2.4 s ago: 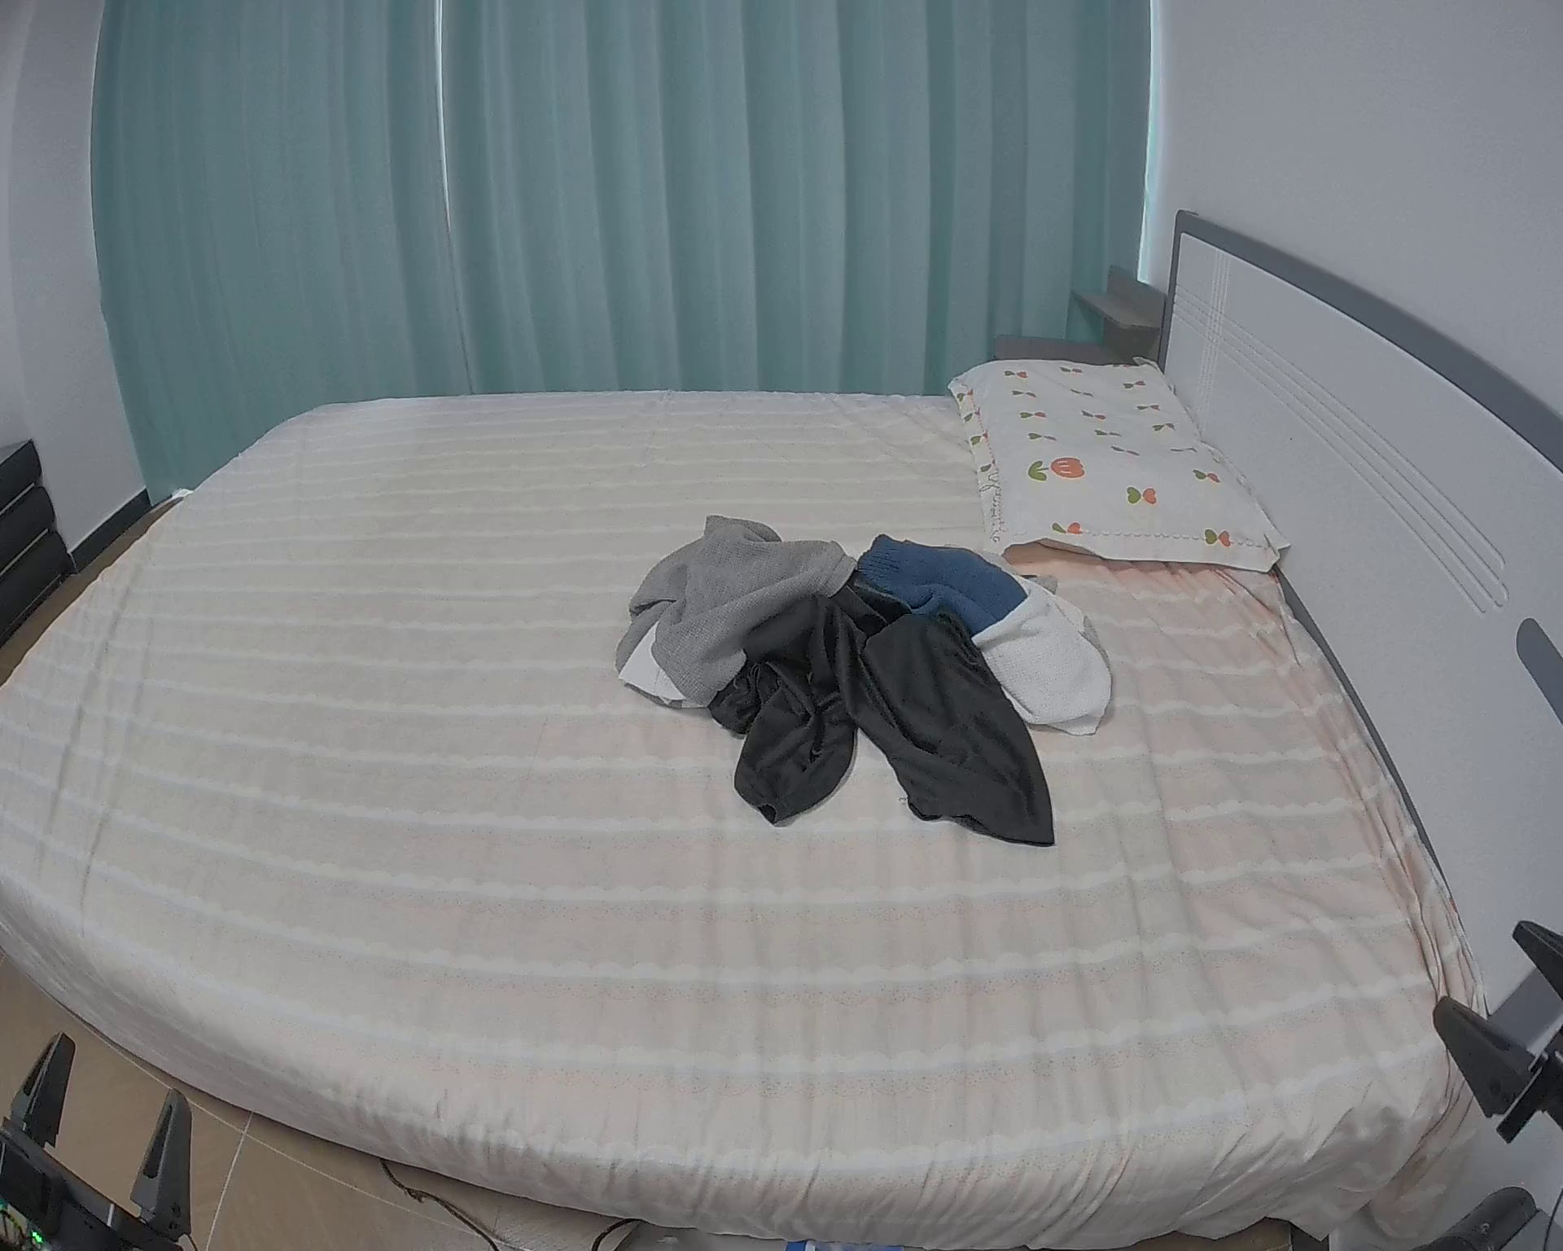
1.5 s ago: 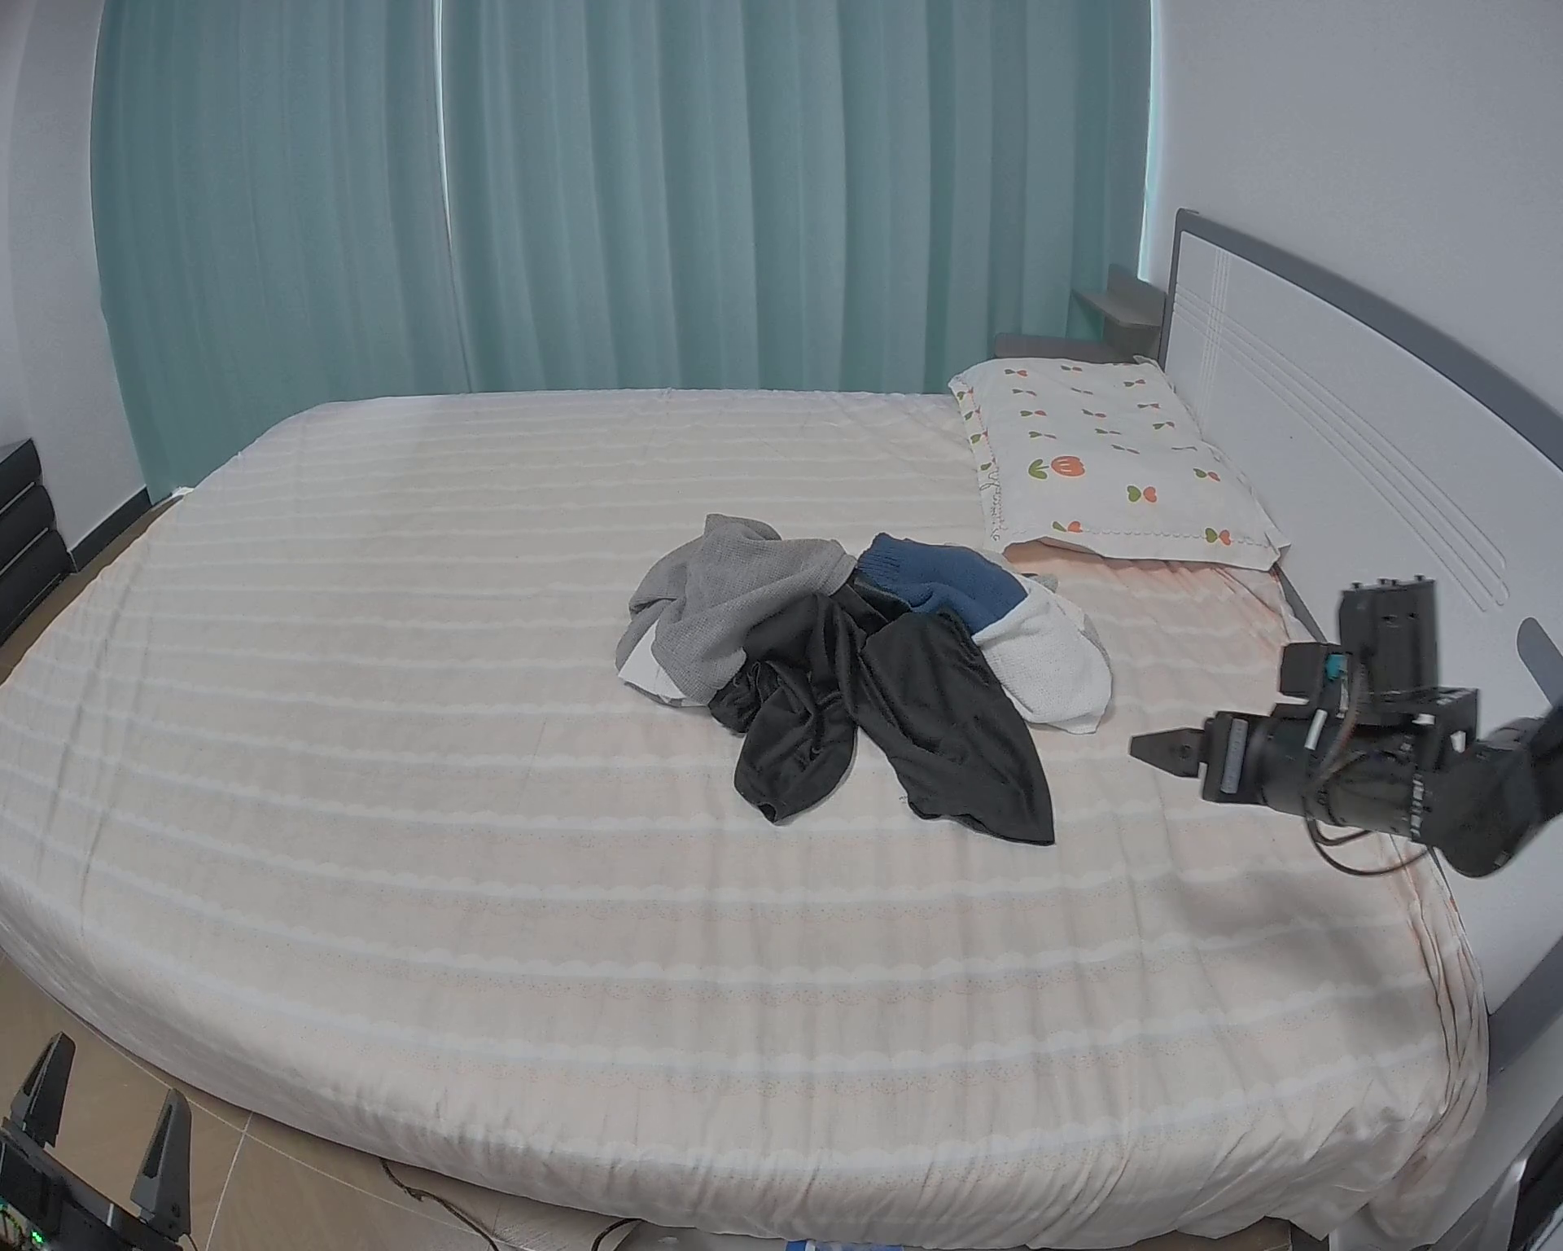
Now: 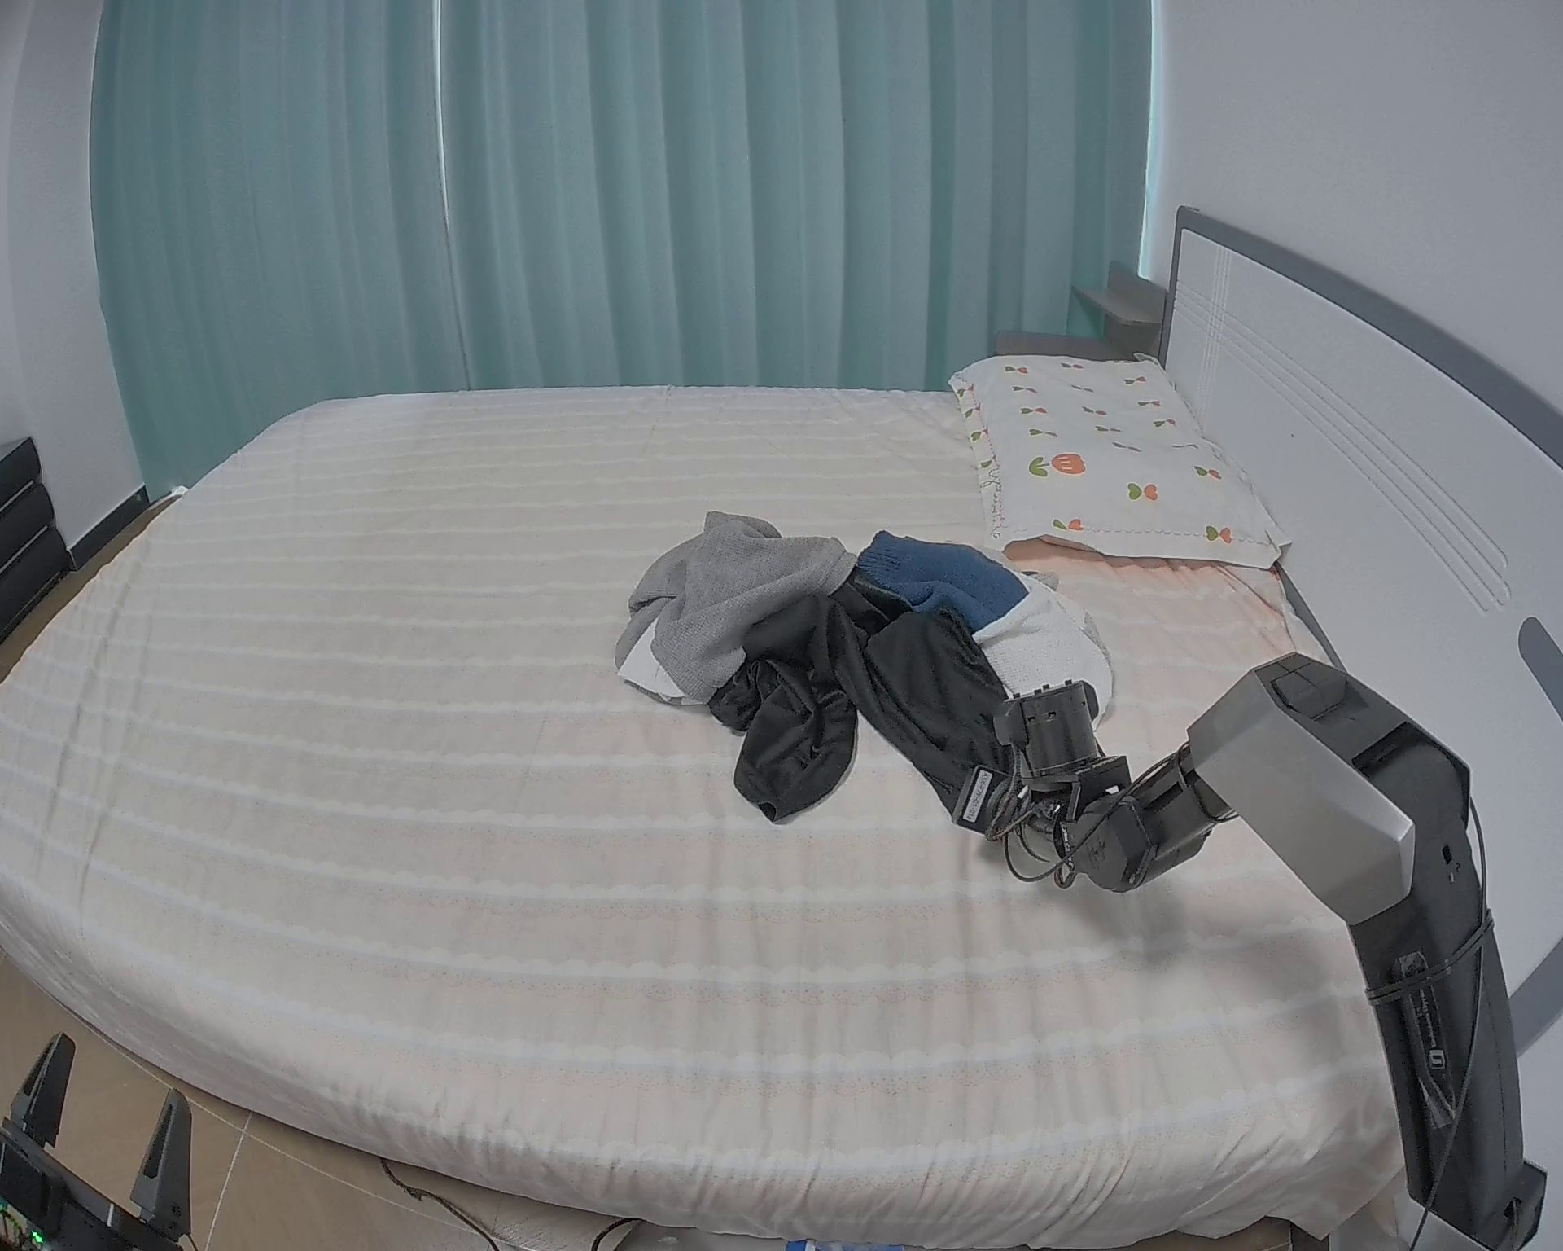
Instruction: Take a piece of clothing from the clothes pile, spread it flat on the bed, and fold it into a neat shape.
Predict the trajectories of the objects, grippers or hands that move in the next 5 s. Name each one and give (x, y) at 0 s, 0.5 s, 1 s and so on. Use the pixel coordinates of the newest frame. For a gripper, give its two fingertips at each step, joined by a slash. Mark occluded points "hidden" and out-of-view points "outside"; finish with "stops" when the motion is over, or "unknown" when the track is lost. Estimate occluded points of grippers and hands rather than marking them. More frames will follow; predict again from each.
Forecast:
black T-shirt: (884, 716) (886, 718) (910, 750) (945, 752) (948, 753) (953, 745) (961, 742) (964, 743) (968, 713) (970, 691) (975, 706)
robot's left gripper: (72, 1041)/(179, 1096) (72, 1041)/(179, 1096) (73, 1041)/(182, 1098) (74, 1040)/(183, 1099) (37, 1008)/(135, 1061) (34, 839)/(139, 888) (290, 826)/(412, 860) (538, 836)/(658, 861) (696, 821)/(806, 831) (723, 815)/(832, 817) (769, 800)/(780, 798)
robot's right gripper: (987, 795)/(993, 797) (1003, 798)/(1009, 801) (1067, 798)/(1073, 802) (1102, 689)/(1107, 693) (1074, 632)/(1078, 636) (1082, 617)/(1086, 621) (1101, 607)/(1104, 611) (1104, 612)/(1107, 616) (1110, 549)/(1113, 553) (1026, 458)/(1030, 462) (1079, 423)/(1083, 428)

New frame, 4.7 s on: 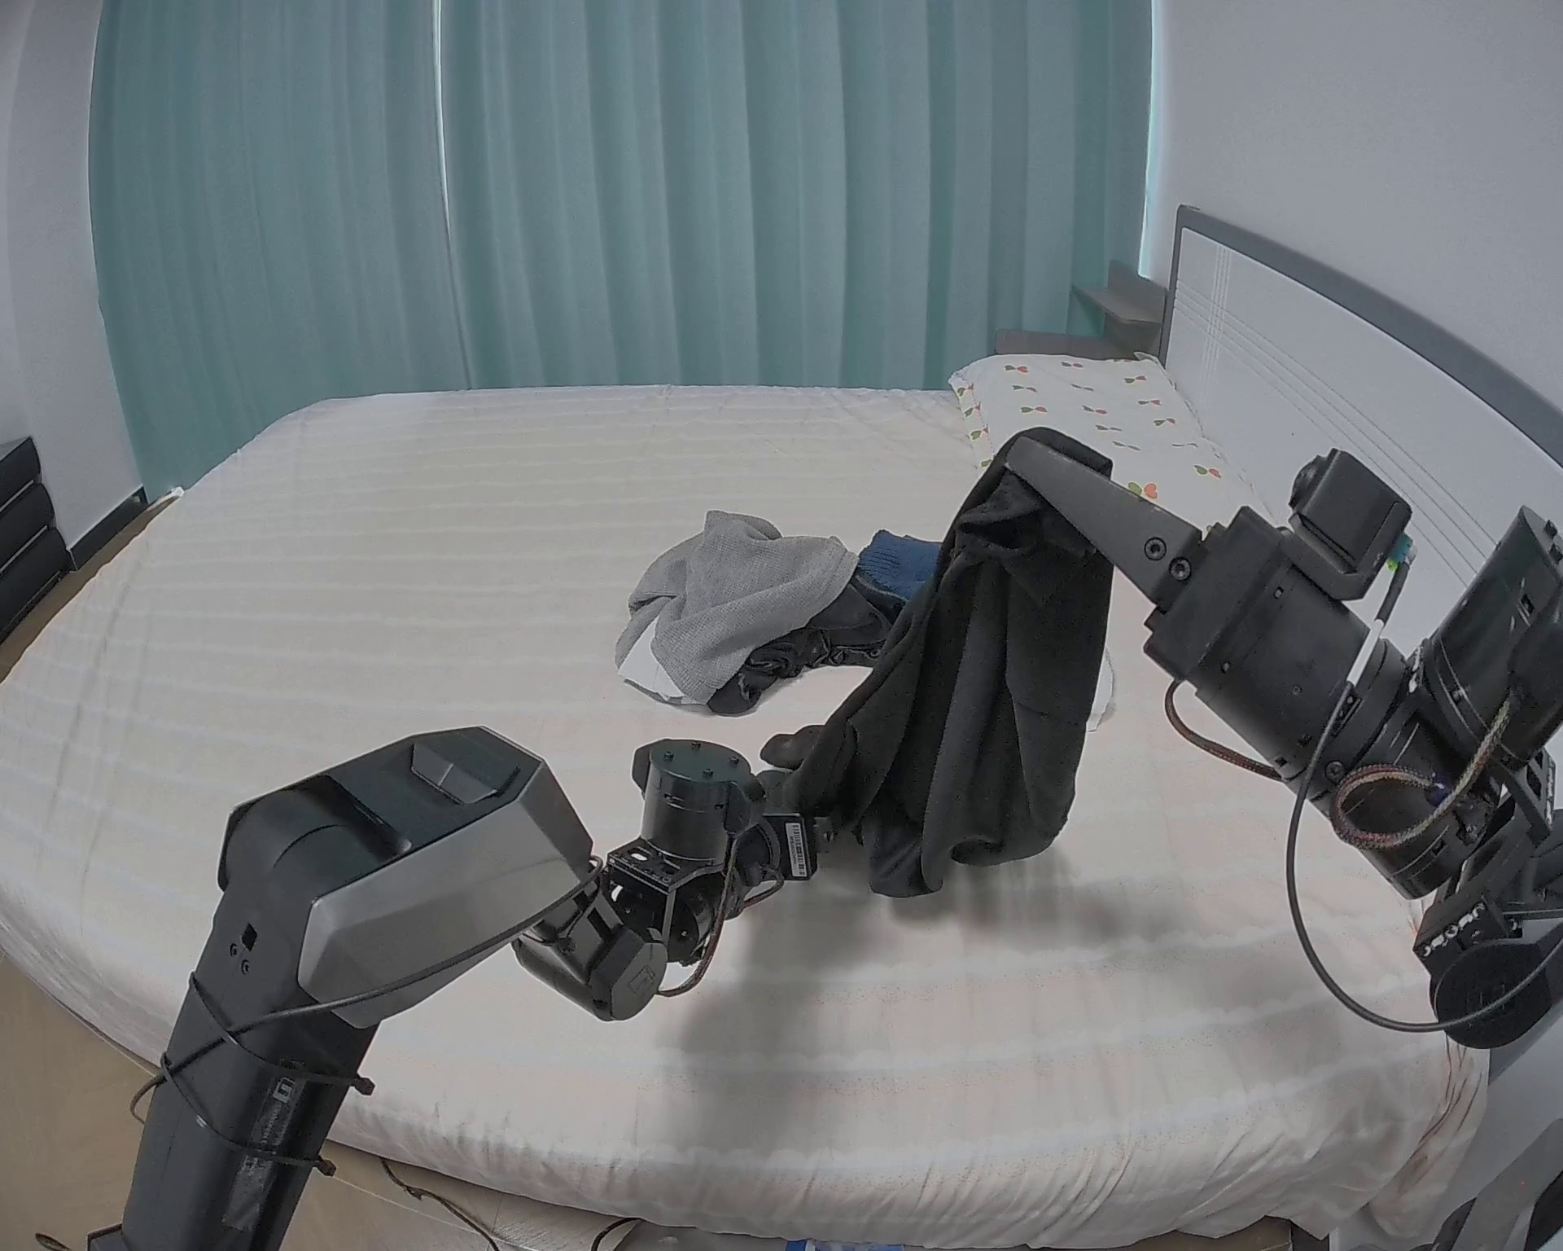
black T-shirt: (970, 687) (979, 718) (952, 764) (924, 808) (911, 814) (905, 799) (894, 799) (884, 792) (889, 804) (899, 804) (907, 810)
robot's left gripper: (725, 805)/(830, 803) (763, 794)/(770, 793) (692, 702)/(699, 698) (593, 717)/(600, 710) (568, 796)/(573, 790) (539, 786)/(544, 780) (525, 758)/(529, 751) (507, 733)/(511, 726) (512, 743)/(517, 736) (523, 743)/(528, 736) (527, 748)/(532, 741)
robot's right gripper: (1038, 429)/(1042, 434) (1092, 451)/(1096, 455) (1092, 534)/(1096, 539) (1165, 506)/(1168, 513) (1137, 584)/(1141, 589) (1130, 600)/(1133, 605) (1132, 603)/(1136, 608) (1136, 604)/(1140, 609) (1139, 598)/(1143, 603) (1132, 578)/(1136, 584) (1142, 571)/(1145, 577)

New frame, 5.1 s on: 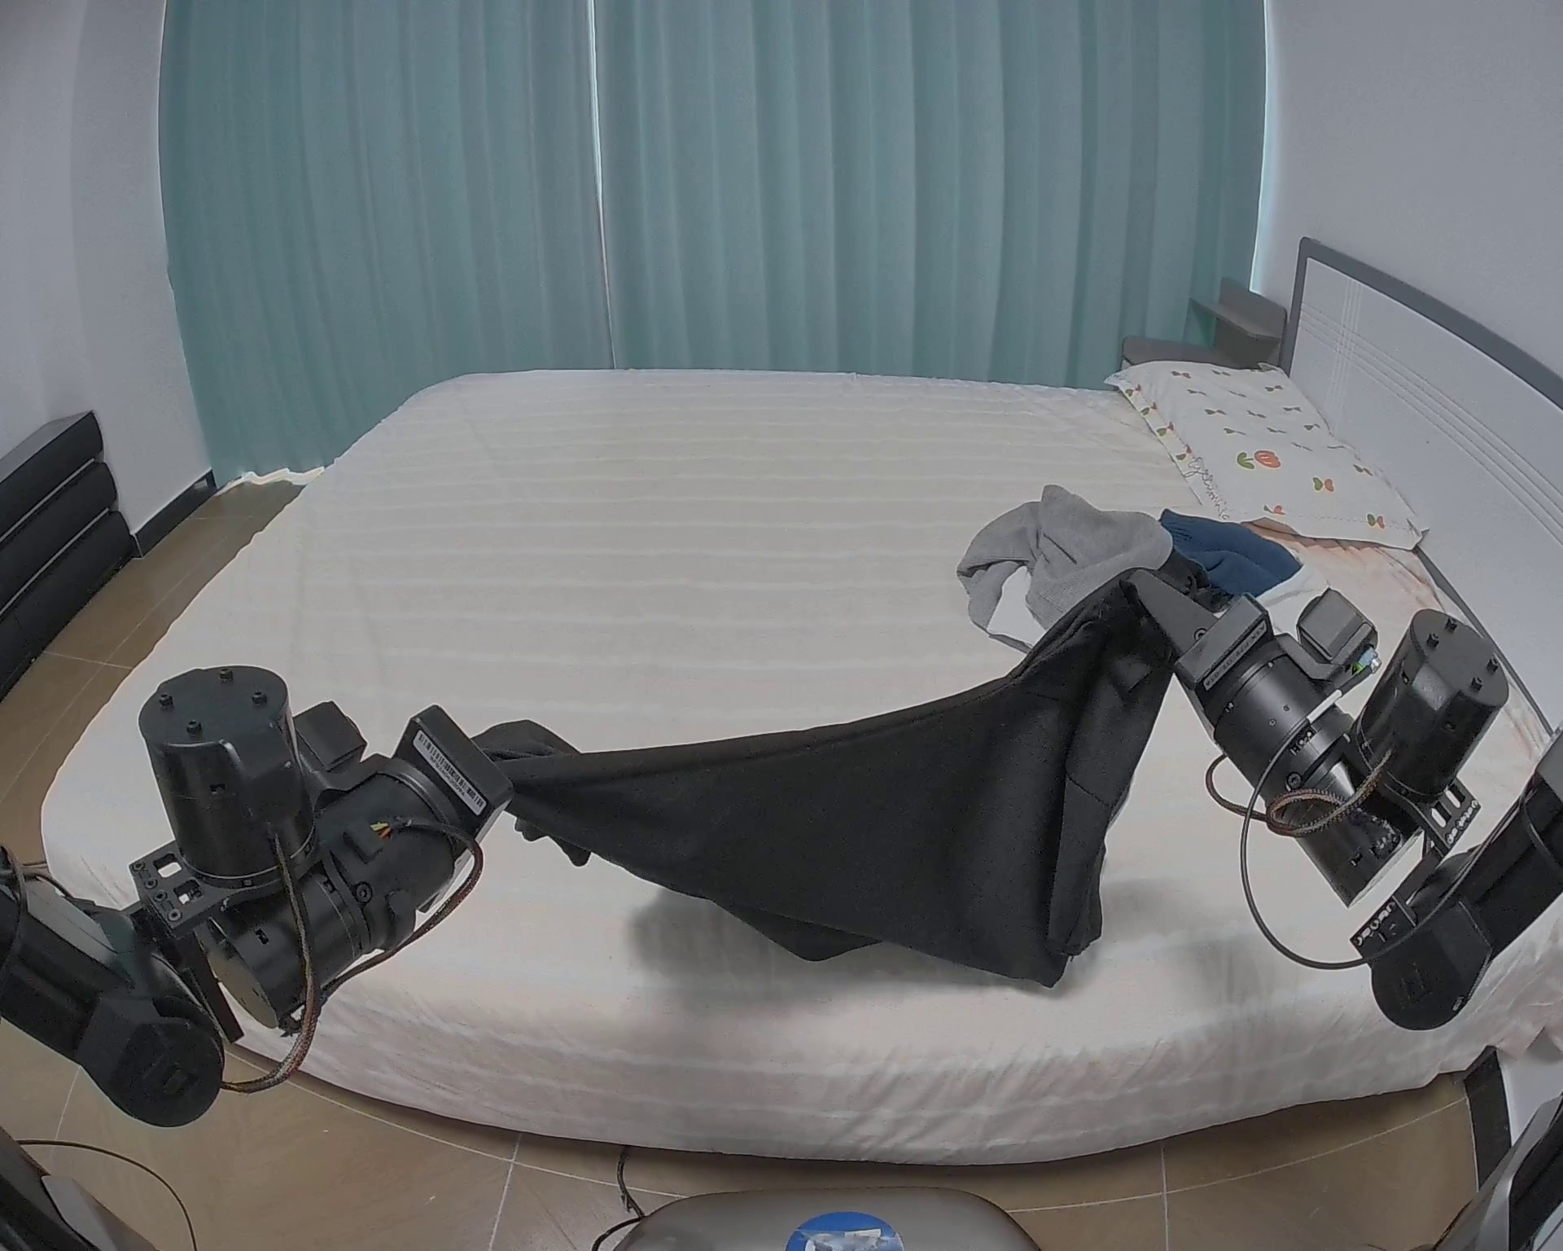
black T-shirt: (909, 811) (913, 819) (920, 797) (916, 753) (888, 640) (918, 641) (906, 745) (894, 848) (890, 904) (889, 958) (889, 960)
robot's left gripper: (528, 748)/(533, 741) (530, 752)/(535, 745) (536, 751)/(541, 744) (520, 717)/(526, 710) (468, 598)/(474, 590) (496, 527)/(502, 519) (560, 567)/(566, 560) (617, 656)/(623, 650) (627, 745)/(654, 721) (578, 817)/(656, 751) (545, 867)/(631, 806)
robot's right gripper: (1146, 570)/(1149, 576) (1146, 577)/(1150, 583) (1154, 583)/(1157, 589) (1241, 468)/(1243, 475) (1362, 138)/(1364, 149) (1273, 152)/(1277, 160) (1176, 254)/(1181, 261) (1104, 398)/(1110, 402) (1056, 549)/(1083, 567) (1014, 669)/(1094, 704) (1068, 702)/(1144, 735)

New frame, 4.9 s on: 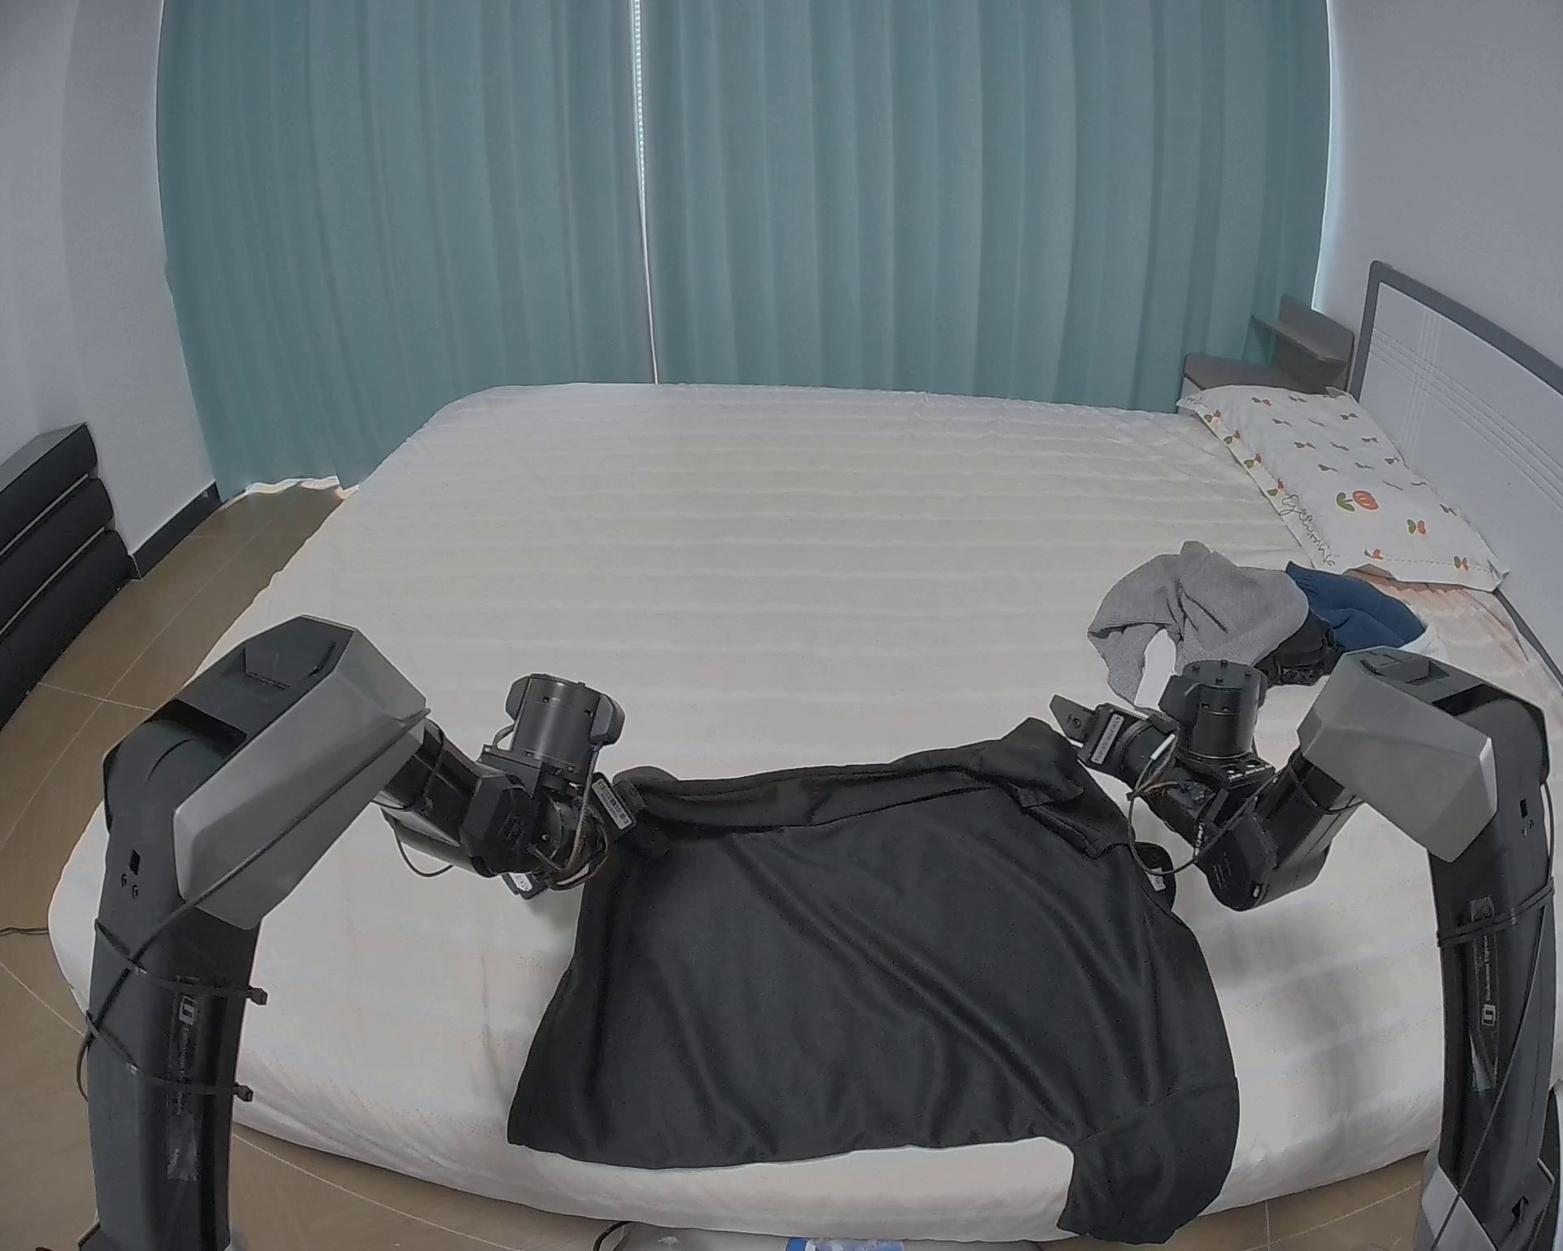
robot's left gripper: (544, 870)/(630, 812) (535, 779)/(597, 693) (523, 808)/(577, 721) (529, 815)/(582, 735) (548, 834)/(606, 764) (557, 743)/(560, 739) (528, 695)/(531, 691) (513, 758)/(558, 689) (486, 834)/(534, 752) (454, 910)/(493, 817) (449, 902)/(482, 810)
robot's right gripper: (1061, 691)/(1139, 723) (1082, 730)/(1152, 772) (1081, 728)/(1113, 812) (1089, 744)/(1113, 829) (1080, 773)/(1108, 853) (1079, 775)/(1108, 854) (1077, 777)/(1105, 855) (1072, 784)/(1104, 860) (1073, 784)/(1104, 859) (1095, 747)/(1133, 822) (1035, 676)/(1092, 748)

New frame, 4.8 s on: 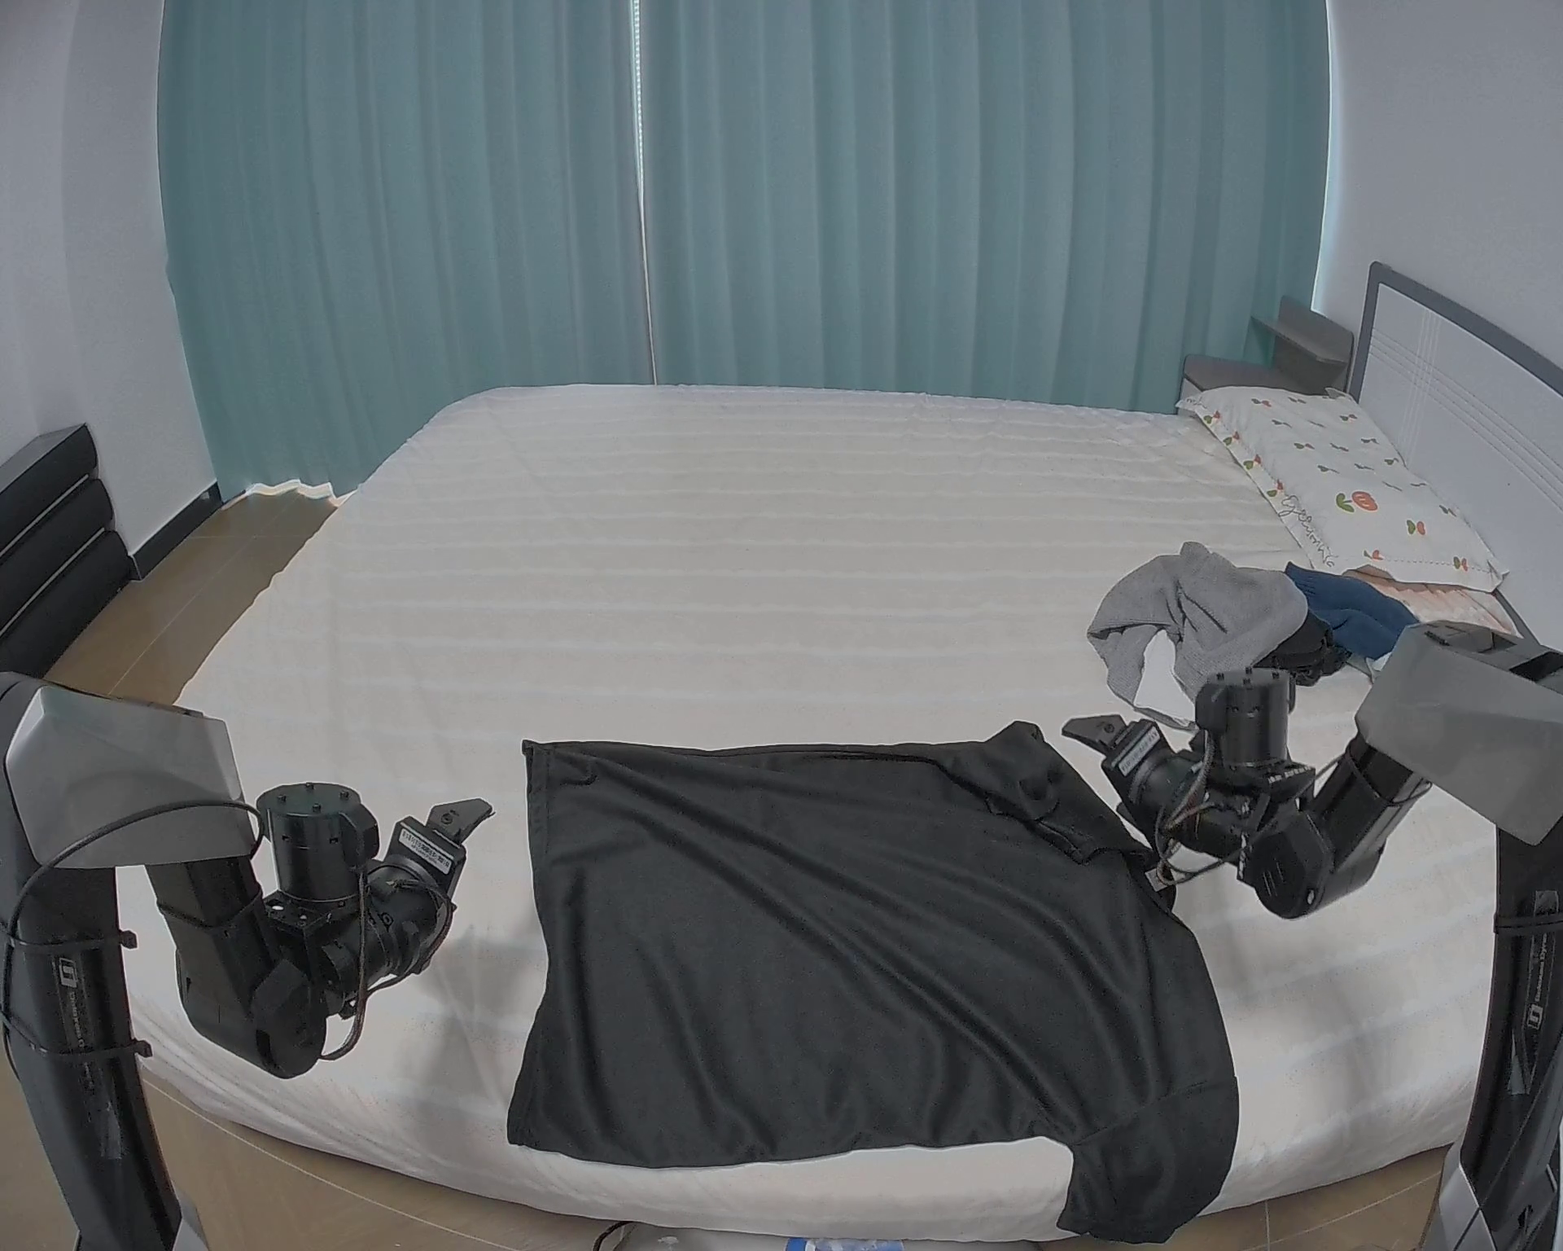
robot's left gripper: (449, 905)/(485, 811) (451, 922)/(483, 830) (452, 931)/(484, 839) stops
robot's right gripper: (1073, 720)/(1122, 798) (1007, 706)/(1075, 760) (1027, 714)/(1037, 720) (1057, 601)/(1061, 604) (1030, 637)/(1090, 687) (1047, 656)/(1100, 712) (1000, 711)/(1055, 769) (1020, 709)/(1079, 766) (1112, 639)/(1164, 701) (1079, 640)/(1121, 711) (1053, 709)/(1107, 768)

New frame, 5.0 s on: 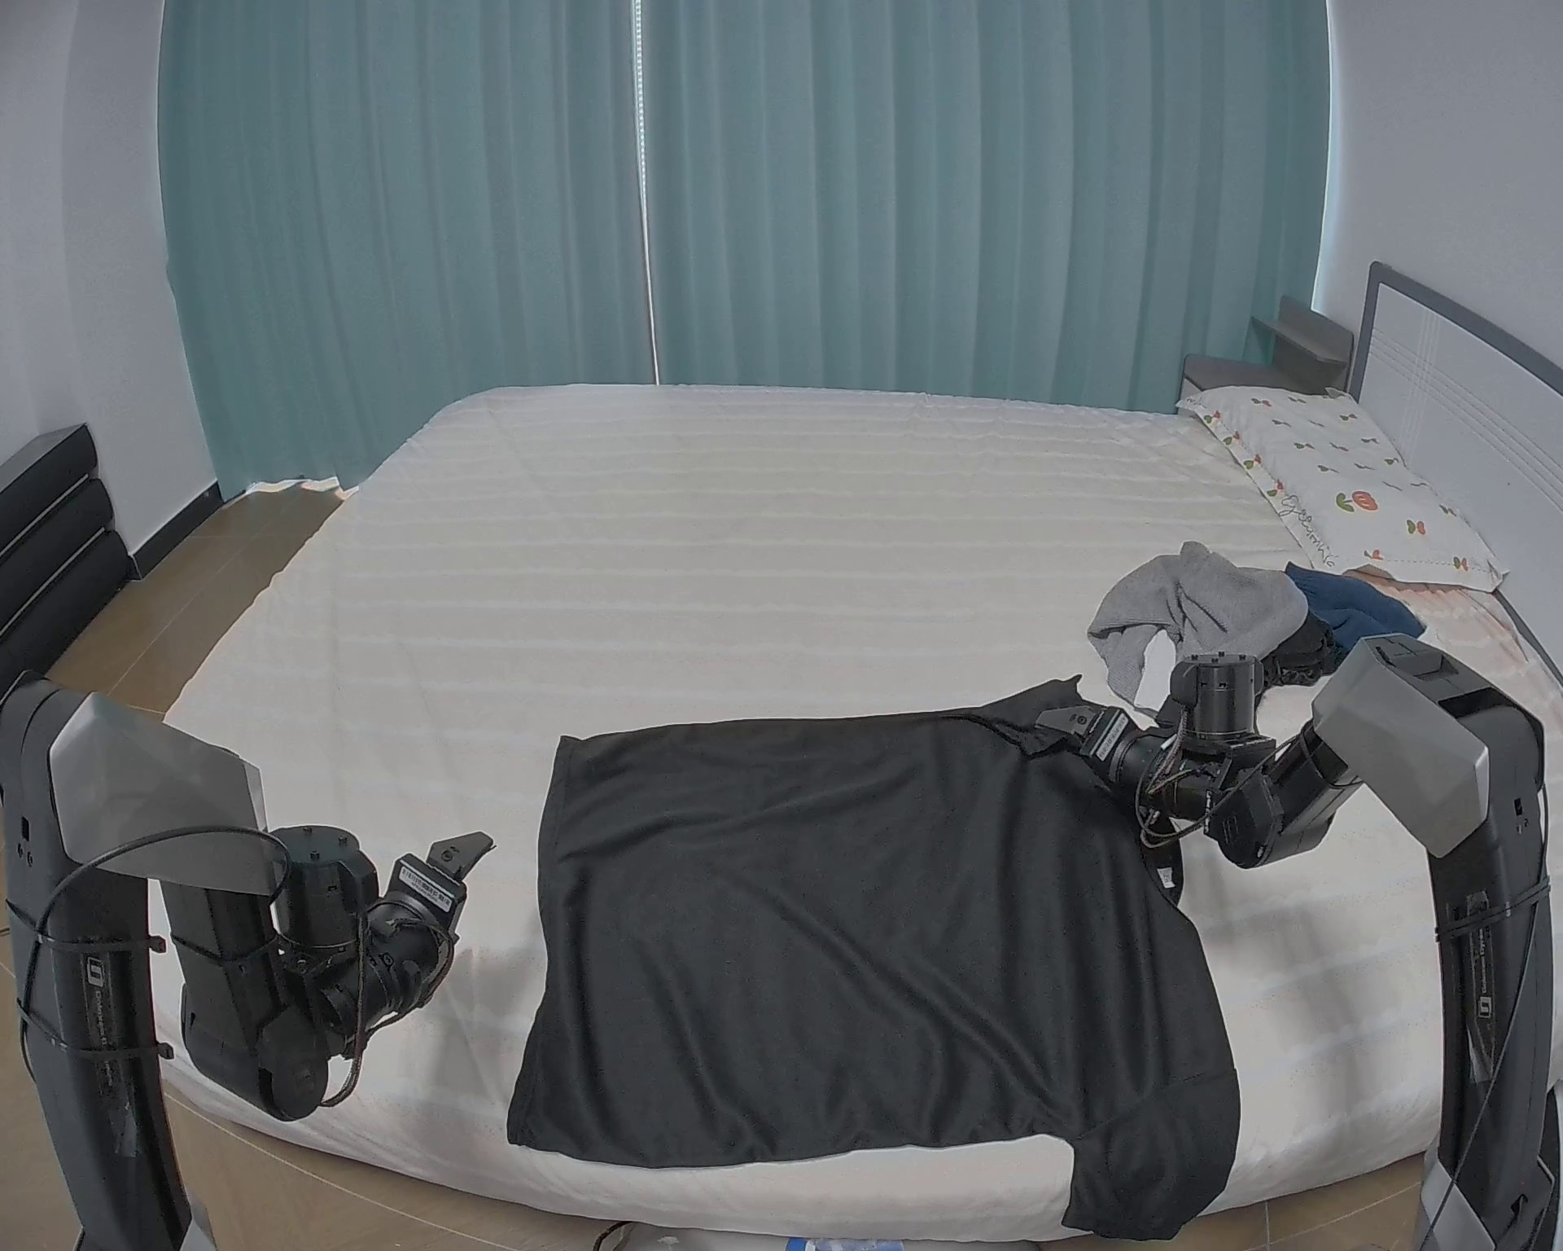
black T-shirt: (879, 941) (880, 941) (881, 941) (882, 941) (884, 939) (886, 936) (887, 936) (885, 920) (884, 873) (872, 859) (832, 865)
robot's left gripper: (452, 935)/(486, 844) (452, 935)/(486, 844) (452, 935)/(487, 845) (452, 937)/(487, 847) (454, 938)/(490, 848) (456, 938)/(492, 848) (456, 938)/(491, 848) (455, 955)/(491, 864) (487, 1010)/(536, 924) (502, 1006)/(552, 920) (474, 1016)/(542, 945)
robot's right gripper: (1053, 709)/(1107, 768) (1096, 671)/(1148, 730) (1135, 697)/(1190, 743) (1140, 739)/(1190, 785) (1175, 747)/(1179, 750) (1188, 713)/(1193, 718) (1156, 681)/(1209, 732) (1156, 722)/(1216, 777) (1232, 784)/(1281, 842) (1235, 807)/(1282, 866) (1234, 812)/(1281, 870)

